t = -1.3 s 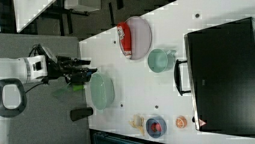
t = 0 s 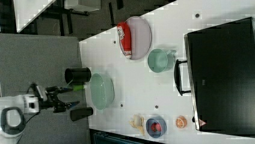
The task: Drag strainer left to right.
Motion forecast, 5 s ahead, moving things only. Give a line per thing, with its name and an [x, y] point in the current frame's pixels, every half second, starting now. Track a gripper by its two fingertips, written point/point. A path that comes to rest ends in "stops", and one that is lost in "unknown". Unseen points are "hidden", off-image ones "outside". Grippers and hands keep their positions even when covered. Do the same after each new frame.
green oval strainer: [102, 91] [102, 91] [103, 91] [103, 91] [104, 91] [106, 90] [111, 87] [122, 84] [131, 81] [135, 81] [139, 81]
black robot gripper: [73, 89]/[79, 102] [82, 89]/[86, 103] [93, 87]/[96, 101] [103, 85]/[105, 99] [114, 83]/[115, 97] [115, 81]/[116, 96] [120, 78]/[121, 94] [128, 74]/[129, 91] [135, 71]/[136, 88] [133, 71]/[136, 87] [130, 71]/[135, 86]

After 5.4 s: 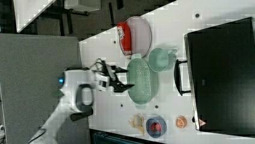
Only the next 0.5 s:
black robot gripper: [128, 71]/[134, 85] [96, 57]/[106, 69]

